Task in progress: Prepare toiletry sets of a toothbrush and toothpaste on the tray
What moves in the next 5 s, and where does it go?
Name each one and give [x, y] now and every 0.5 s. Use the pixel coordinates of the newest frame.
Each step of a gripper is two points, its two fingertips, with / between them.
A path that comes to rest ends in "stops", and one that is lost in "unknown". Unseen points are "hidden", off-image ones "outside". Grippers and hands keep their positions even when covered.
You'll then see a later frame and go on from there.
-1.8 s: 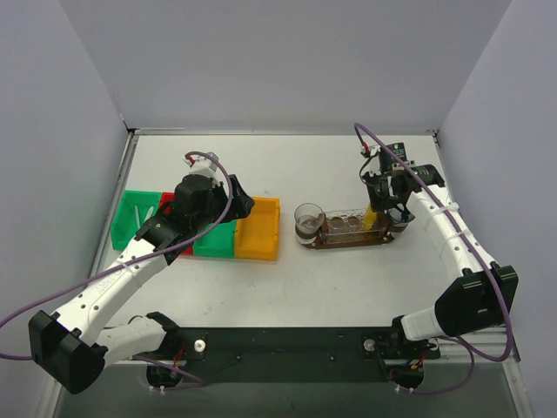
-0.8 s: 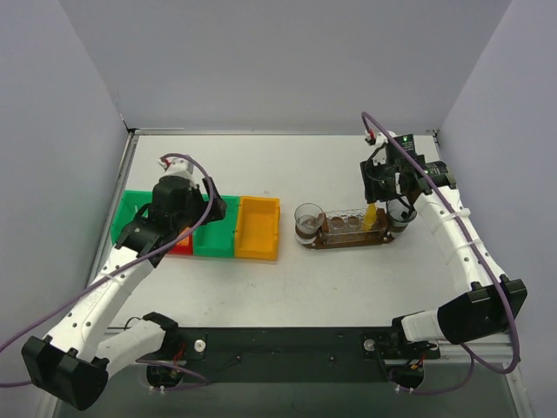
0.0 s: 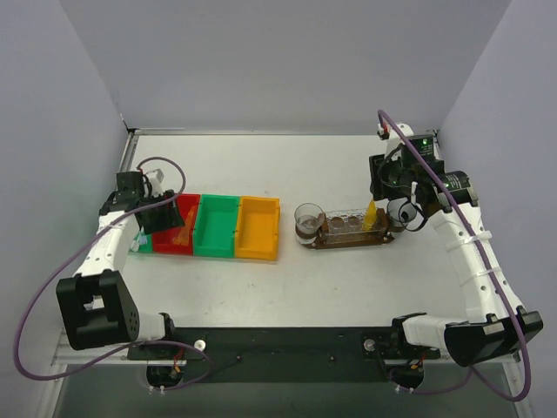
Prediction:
orange toothpaste tube: [184, 227] [184, 227] [184, 227] [184, 227] [184, 227] [184, 226] [182, 220] [175, 214] [224, 211] [249, 213] [265, 217]
robot's left gripper: [167, 228]/[183, 224] [174, 232]/[188, 230] [175, 232]/[188, 230] [176, 233]/[188, 230] [177, 233]/[188, 231] [182, 231]/[183, 231] [180, 225]/[180, 225] [173, 222]/[173, 222] [224, 216]/[224, 216] [259, 225]/[259, 225] [265, 225]/[265, 225]
robot's right gripper: [372, 189]/[388, 185] [371, 188]/[386, 184] [369, 184]/[384, 181] [368, 185]/[383, 181] [368, 185]/[383, 181] [369, 185]/[384, 181] [369, 185]/[384, 181] [352, 183]/[366, 178] [307, 186]/[320, 182] [273, 203]/[286, 201] [262, 215]/[274, 214]

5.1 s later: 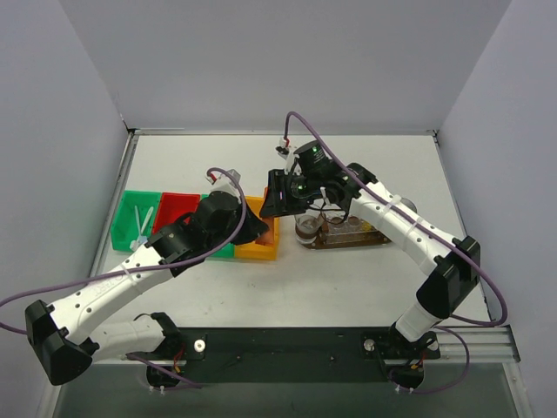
orange toothpaste tube: [266, 218] [276, 220] [292, 232] [300, 246] [301, 246] [297, 240] [280, 218] [263, 195] [258, 188] [257, 186] [255, 184]
robot's left gripper: [266, 226]/[266, 226] [263, 228]/[274, 225] [253, 213]/[271, 206] [279, 217]/[293, 212] [287, 222]/[293, 219] [281, 216]/[285, 213] [244, 184]/[247, 179] [237, 180]/[238, 174] [233, 178]/[234, 172] stops
robot's right gripper: [260, 215]/[272, 215] [264, 216]/[267, 216] [292, 225]/[295, 223] [293, 243]/[295, 240] [292, 242]/[294, 240] [290, 233]/[300, 224] [299, 200]/[311, 198] [291, 187]/[299, 189] [283, 188]/[288, 190] [273, 193]/[277, 194] [273, 190]/[275, 191]

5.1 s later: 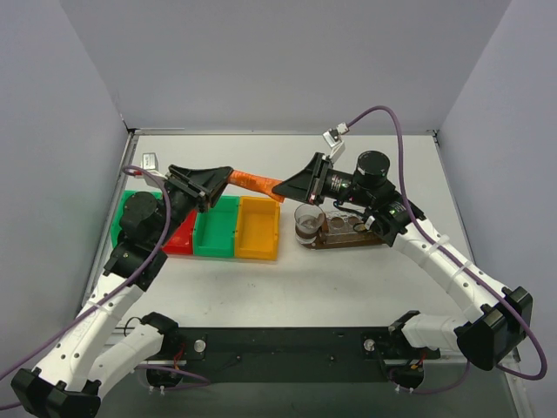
orange toothpaste tube: [255, 184] [291, 181] [330, 179] [341, 189] [352, 199] [360, 207] [360, 209] [359, 211] [358, 213] stops
robot's left gripper: [230, 174]/[230, 168] [227, 176]/[231, 165] [199, 163]/[211, 154] [211, 183]/[231, 180] [207, 186]/[227, 182] [203, 185]/[221, 180] [199, 185]/[218, 180] [198, 186]/[216, 180] stops
robot's right gripper: [273, 189]/[274, 190] [290, 184]/[291, 185] [350, 183]/[352, 183] [367, 197]/[369, 197] [366, 203]/[369, 202] [365, 201]/[368, 200] [364, 205]/[367, 204] [364, 204]/[366, 203] [361, 206]/[364, 205] [359, 206]/[362, 205] [357, 209]/[360, 208]

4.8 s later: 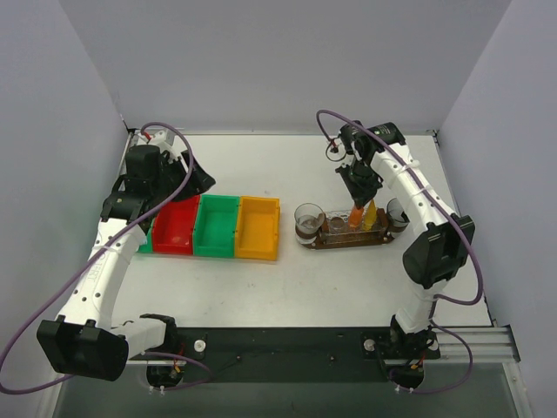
robot's left gripper: [196, 186]/[213, 180] [195, 186]/[212, 180] [195, 186]/[212, 180] [195, 186]/[212, 180] [180, 185]/[197, 178] [133, 203]/[151, 196] [117, 224]/[129, 219] [130, 229]/[138, 226] [134, 230]/[141, 227] [137, 230]/[141, 228] [138, 226]/[139, 225]
robot's right gripper: [358, 208]/[360, 206] [357, 210]/[359, 209] [354, 213]/[362, 210] [350, 212]/[363, 207] [349, 201]/[364, 195] [354, 184]/[368, 179] [364, 176]/[374, 173] [361, 176]/[370, 174] [359, 176]/[366, 174] stops

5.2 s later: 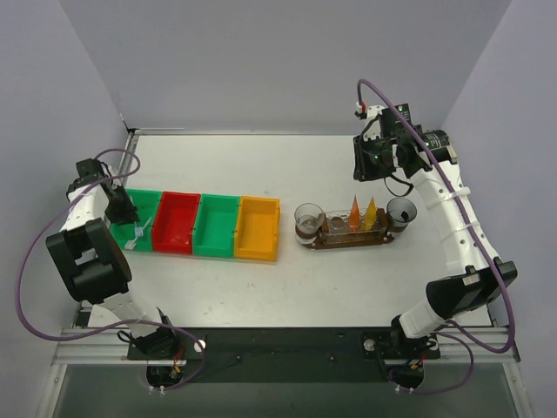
light blue toothbrush: [135, 216] [129, 218] [177, 196] [246, 183] [277, 183] [281, 181] [286, 184] [302, 208] [317, 250] [319, 265] [319, 264]
robot's left gripper: [136, 221]/[137, 220] [128, 217]/[130, 216] [181, 194]/[183, 194] [253, 185]/[255, 184] [281, 185]/[282, 184] [287, 185]/[289, 184] [277, 189]/[295, 178] [256, 184]/[276, 192] [294, 225]/[299, 258] [304, 239]/[306, 270] [306, 269]/[306, 271]
robot's right gripper: [355, 177]/[361, 175] [348, 178]/[359, 174] [334, 184]/[351, 179] [300, 198]/[316, 195] [279, 205]/[292, 203] [276, 209]/[281, 208] [279, 210]/[283, 210] [306, 231]/[311, 231] [322, 274]/[326, 273] [320, 283]/[324, 283] [319, 284]/[325, 283]

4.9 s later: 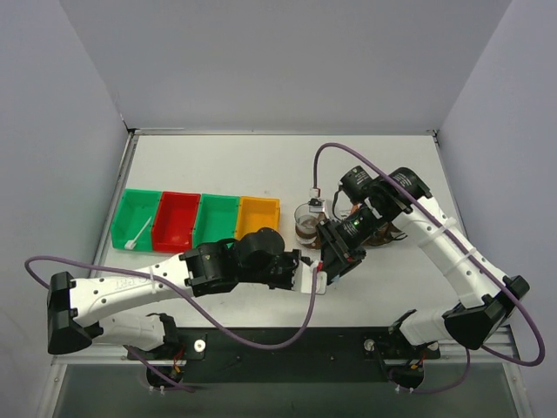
light blue toothbrush: [319, 265] [321, 256] hidden hidden hidden [333, 226] [350, 208] [345, 210] [341, 211] [338, 213] [337, 214]
robot's left gripper: [306, 267]/[306, 270] [310, 262]/[310, 264] [311, 258]/[312, 260] [314, 259]/[315, 261] [311, 253]/[316, 264] [300, 227]/[318, 249] [255, 190]/[280, 195] [223, 187]/[247, 183] [223, 188]/[246, 183] stops
robot's right gripper: [320, 284]/[324, 283] [321, 258]/[336, 260] [327, 241]/[341, 240] [324, 232]/[331, 231] [322, 236]/[326, 235] [344, 213]/[349, 211] [357, 194]/[363, 192] [350, 193]/[355, 190] [343, 197]/[349, 195] [338, 201]/[344, 198] [336, 203]/[341, 200]

